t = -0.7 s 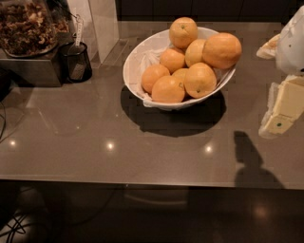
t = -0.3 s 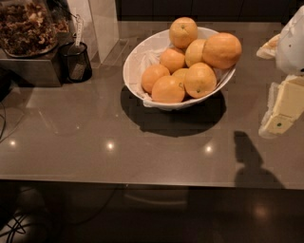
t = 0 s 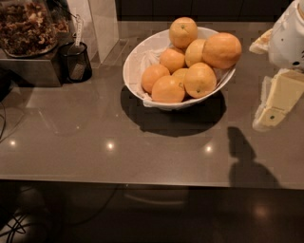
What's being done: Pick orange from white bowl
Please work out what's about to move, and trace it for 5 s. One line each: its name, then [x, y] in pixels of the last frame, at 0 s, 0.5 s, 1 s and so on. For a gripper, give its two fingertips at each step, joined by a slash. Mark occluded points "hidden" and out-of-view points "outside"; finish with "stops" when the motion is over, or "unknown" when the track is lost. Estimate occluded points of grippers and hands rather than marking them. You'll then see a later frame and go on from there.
robot gripper: [260, 127]/[253, 48] [252, 90]/[247, 13] [248, 73]/[247, 1] [242, 65]/[243, 0] [227, 54]/[230, 0] [226, 61]/[231, 2] [225, 65]/[230, 6] [222, 68]/[228, 11] [220, 69]/[225, 19] [217, 69]/[221, 29] [216, 65]/[219, 38]

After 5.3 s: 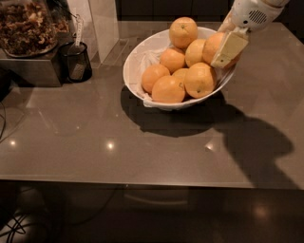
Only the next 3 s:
large orange: [221, 50] [222, 47] [225, 37] [233, 25] [249, 19] [266, 29] [273, 40]
robot gripper: [216, 65]/[219, 38] [216, 62]/[219, 34] [222, 53]/[223, 21] [232, 42]/[232, 7] [248, 36]/[247, 0] [262, 48]/[268, 3] [268, 60]/[273, 14]

